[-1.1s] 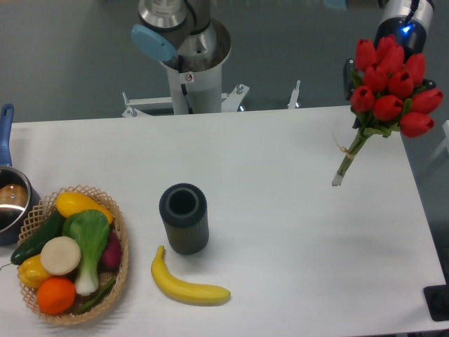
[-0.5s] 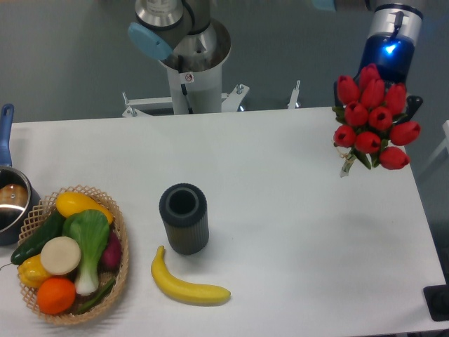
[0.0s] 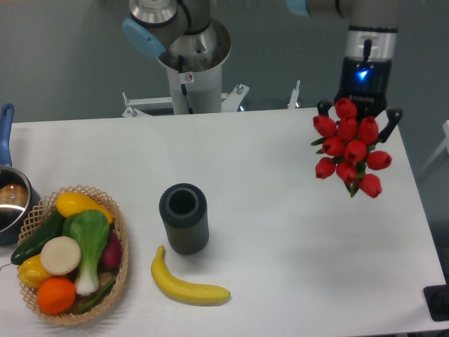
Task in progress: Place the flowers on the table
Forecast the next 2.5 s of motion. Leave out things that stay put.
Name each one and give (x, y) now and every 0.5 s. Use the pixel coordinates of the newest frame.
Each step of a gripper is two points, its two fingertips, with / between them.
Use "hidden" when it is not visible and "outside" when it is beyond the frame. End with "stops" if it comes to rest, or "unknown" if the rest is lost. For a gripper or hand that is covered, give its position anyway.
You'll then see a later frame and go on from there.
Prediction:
red tulip bouquet: (352, 146) (319, 188) (299, 210) (290, 240) (288, 251) (288, 251)
gripper: (364, 161)/(338, 157) (337, 190)/(315, 184) (318, 208)/(300, 199) (308, 241)/(290, 232) (318, 248)/(285, 232) (365, 210)/(319, 202)

